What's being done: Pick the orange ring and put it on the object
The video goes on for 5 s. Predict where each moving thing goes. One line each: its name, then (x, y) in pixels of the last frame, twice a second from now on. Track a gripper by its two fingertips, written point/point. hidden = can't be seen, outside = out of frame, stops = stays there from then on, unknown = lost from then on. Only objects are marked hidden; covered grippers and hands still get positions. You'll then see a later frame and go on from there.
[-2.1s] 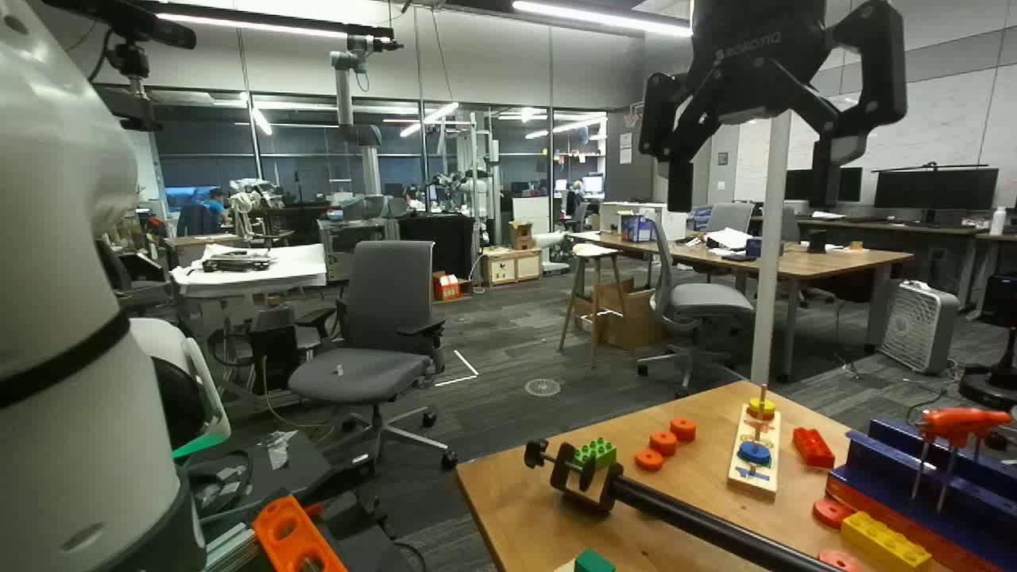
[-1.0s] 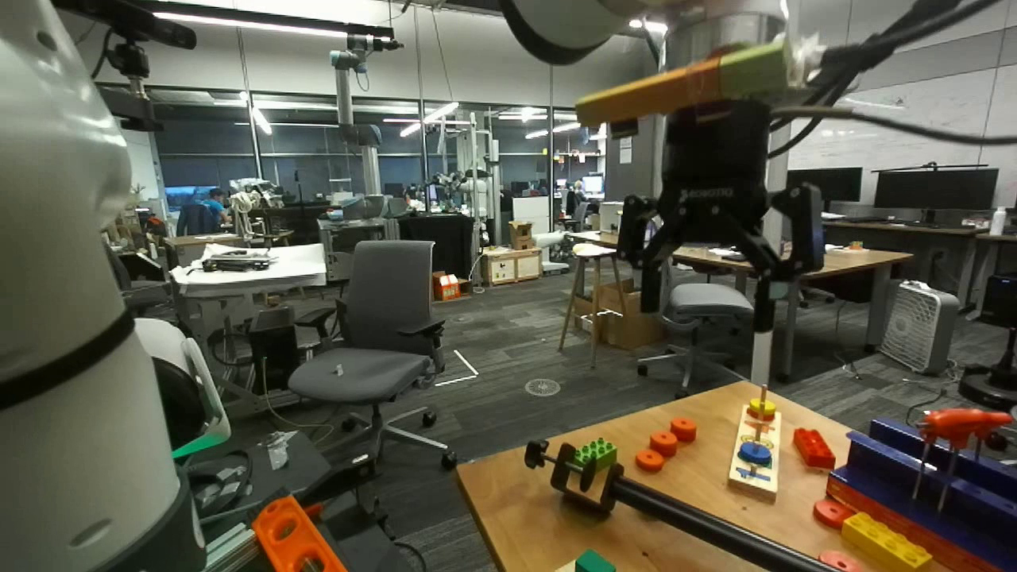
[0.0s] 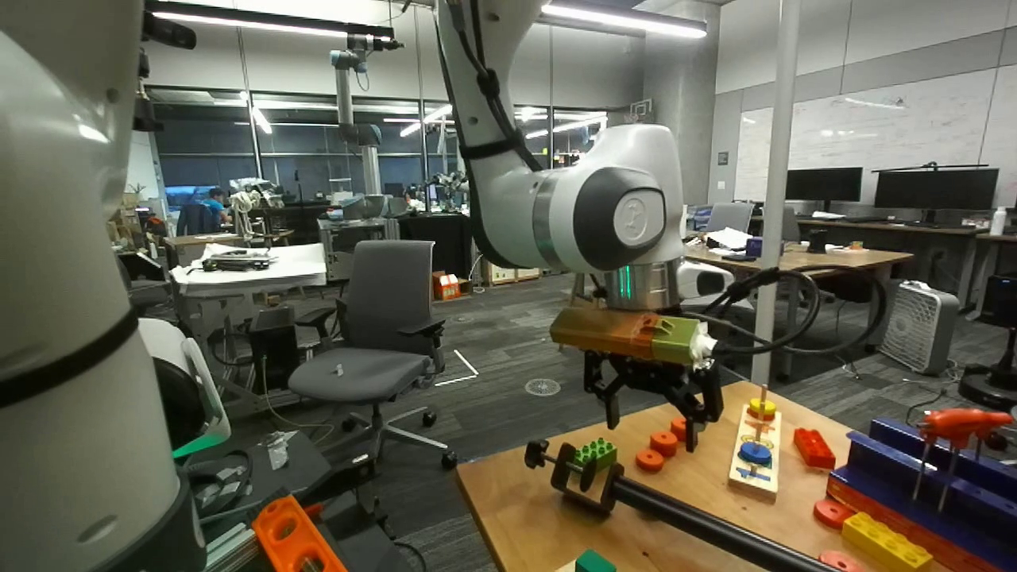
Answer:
orange ring: (664, 442) (664, 442) (664, 442) (664, 442) (664, 442) (664, 442) (664, 442) (664, 442) (669, 440) (676, 438) (690, 429)
gripper: (688, 445)/(616, 426) (705, 438)/(637, 422) (705, 440)/(642, 422) (699, 442)/(640, 420) (699, 454)/(640, 429) (700, 456)/(642, 430) (700, 452)/(642, 427) (697, 452)/(645, 430) (683, 450)/(657, 438) (689, 450)/(662, 440) (706, 438)/(678, 429)

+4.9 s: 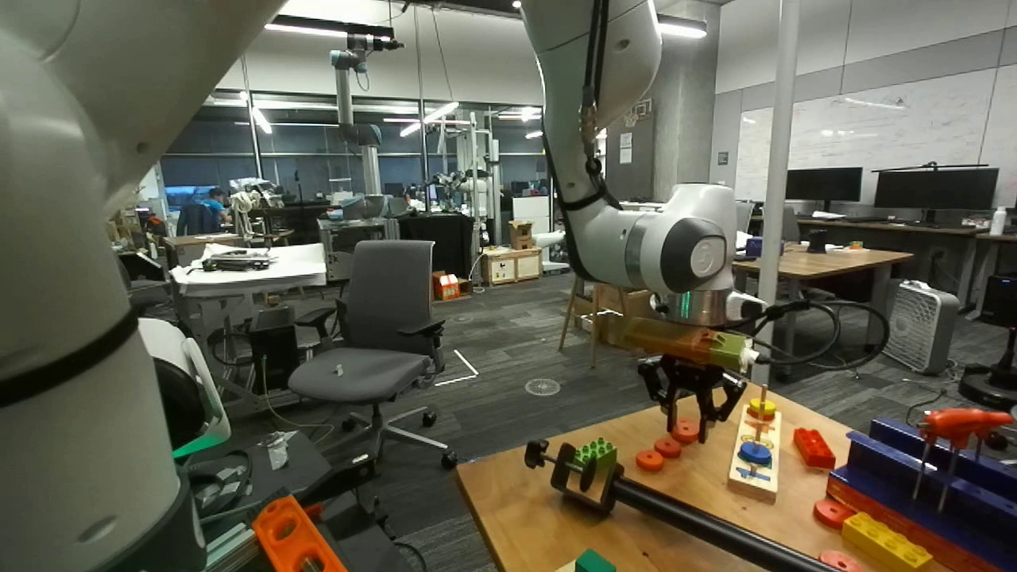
orange ring: (686, 431) (713, 422) (734, 426) (749, 442) (764, 458) (763, 461) (762, 462) (762, 463) (760, 465) (753, 470) (754, 471)
gripper: (702, 440)/(674, 431) (731, 426)/(702, 419) (759, 432)/(728, 424) (777, 449)/(744, 439) (786, 469)/(752, 457) (784, 472)/(751, 459) (781, 473)/(749, 460) (786, 477)/(754, 462) (779, 478)/(748, 462) (773, 483)/(741, 467) (791, 489)/(729, 457)

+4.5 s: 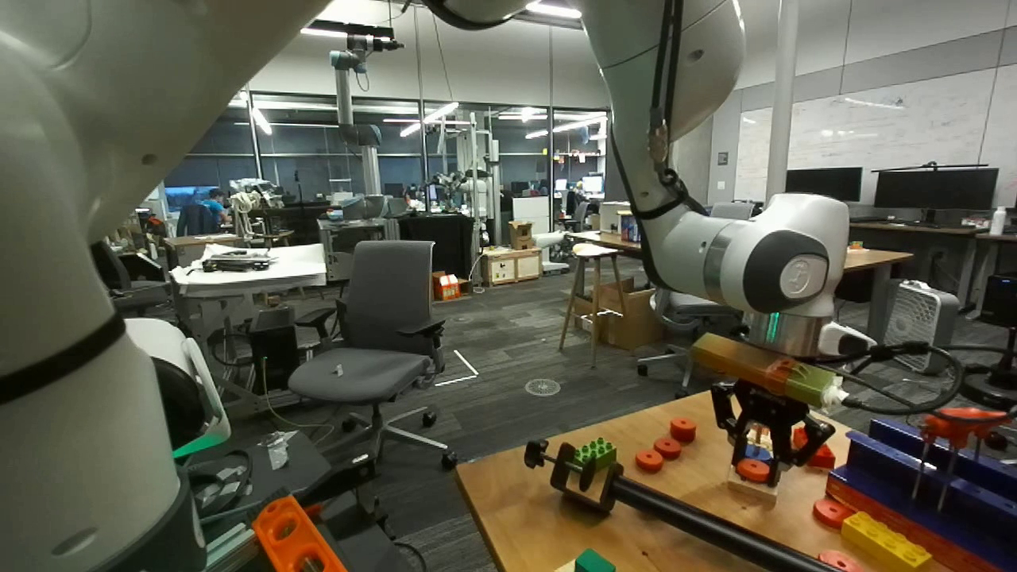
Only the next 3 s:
gripper: (772, 483)/(741, 467) (789, 489)/(729, 458) (823, 439)/(748, 414) (828, 347)/(748, 343) (824, 292)/(732, 301) (789, 270)/(684, 278) (701, 245)/(605, 241)

